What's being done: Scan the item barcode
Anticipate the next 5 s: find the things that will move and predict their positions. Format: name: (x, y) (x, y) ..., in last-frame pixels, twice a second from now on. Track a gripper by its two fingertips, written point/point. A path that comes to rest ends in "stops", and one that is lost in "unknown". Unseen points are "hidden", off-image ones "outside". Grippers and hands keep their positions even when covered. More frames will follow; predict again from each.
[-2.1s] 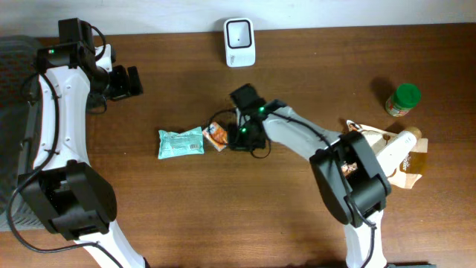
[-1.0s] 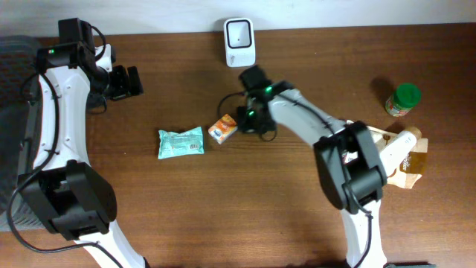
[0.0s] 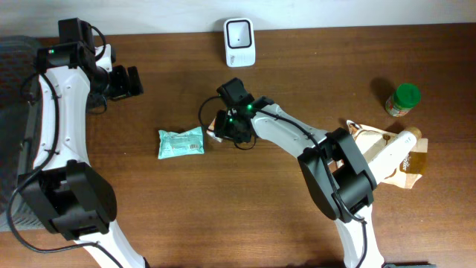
small orange packet: (219, 129) (241, 115) (263, 101) (278, 97) (275, 87) (257, 65) hidden (241, 27) hidden (290, 106) (353, 137)
robot's right gripper: (217, 133)/(226, 135) (256, 140)/(256, 140) (257, 113)/(257, 113) (290, 105)/(290, 105) (287, 111)/(287, 111) (252, 53)/(252, 53) (253, 29)/(253, 29) (250, 32)/(250, 32) (251, 38)/(251, 38) (281, 101)/(281, 101) (364, 143)/(367, 145)

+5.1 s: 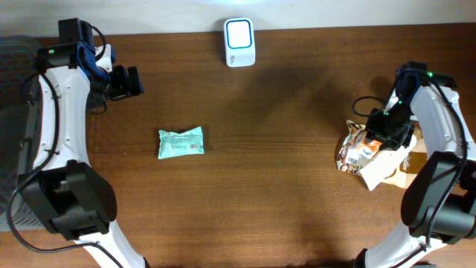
teal wipes pouch: (181, 143) (181, 143) (181, 143) (177, 144) (176, 142) (176, 142) (183, 146) (206, 147) (250, 141) (247, 142) (237, 143)
robot's left gripper: (108, 101)/(143, 90) (108, 101)/(143, 90) (108, 101)/(143, 90) (108, 101)/(143, 90) (108, 101)/(143, 90) (108, 101)/(143, 90) (112, 106)/(146, 95) (138, 107)/(172, 100) (231, 149)/(231, 149) (236, 122)/(237, 122) (192, 97)/(192, 97)
robot's right gripper: (366, 143)/(378, 148) (261, 108)/(289, 111) (193, 144)/(203, 144) (188, 150)/(193, 150) (232, 141)/(232, 141) (199, 140)/(208, 140) (184, 140)/(187, 140) (248, 137)/(249, 137) (278, 135)/(290, 137) (262, 133)/(273, 133) (244, 142)/(250, 143)

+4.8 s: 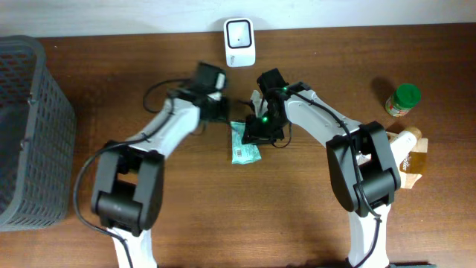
teal wipes pouch: (245, 143) (225, 142) (225, 142) (222, 145) (216, 151) (216, 151) (220, 150) (217, 147) (215, 146) (214, 147) (217, 144)
robot's left gripper: (221, 112)/(221, 112) (191, 110)/(191, 110) (217, 132)/(217, 132) (199, 144)/(199, 144) (177, 131)/(177, 131) (191, 149)/(191, 149) (212, 170)/(212, 170) (196, 152)/(196, 152) (198, 139)/(198, 139) (204, 142)/(204, 142) (207, 143)/(207, 143)
robot's right gripper: (244, 143)/(251, 143) (223, 140)/(235, 141) (238, 121)/(246, 120) (227, 131)/(235, 130) (231, 161)/(237, 160) (236, 134)/(248, 132) (236, 133)/(247, 131) (232, 135)/(245, 134) (236, 139)/(249, 139) (224, 141)/(235, 144) (220, 137)/(234, 142)

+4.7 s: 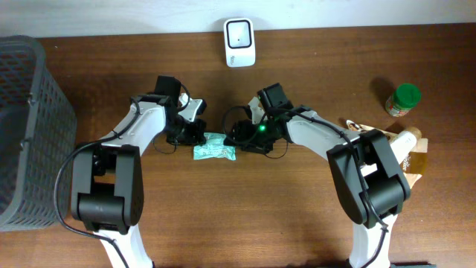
teal wipes pouch: (214, 147) (219, 142) (224, 137) (254, 114) (252, 66) (248, 24) (249, 22) (243, 26) (246, 61) (261, 96) (292, 118)
robot's left gripper: (205, 143)/(205, 143) (207, 143)/(207, 143) (206, 138)/(206, 138) (137, 89)/(167, 81) stops
robot's right gripper: (226, 144)/(242, 148) (219, 138)/(229, 142) (225, 144)/(227, 145) (265, 107)/(266, 108) (268, 78)/(270, 78) (253, 9)/(254, 8) (253, 23)/(254, 21) (243, 25)/(244, 23) (244, 12)/(246, 10) (298, 128)/(302, 127) (359, 136)/(378, 141)

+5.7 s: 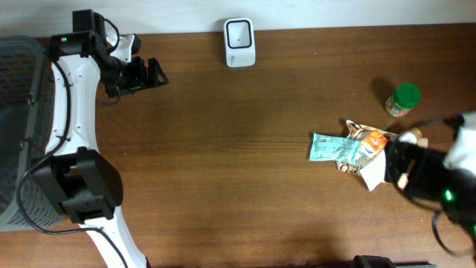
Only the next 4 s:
robot's left gripper: (137, 89)/(167, 80) (137, 89)/(167, 81) (137, 89)/(167, 81) (137, 89)/(167, 81) (141, 80)/(173, 75) (132, 113)/(172, 121) (132, 157)/(173, 170) (133, 164)/(172, 175) (132, 164)/(172, 175)
robot's right gripper: (388, 142)/(438, 154) (369, 157)/(417, 160) (326, 163)/(366, 155) (322, 167)/(360, 158) stops

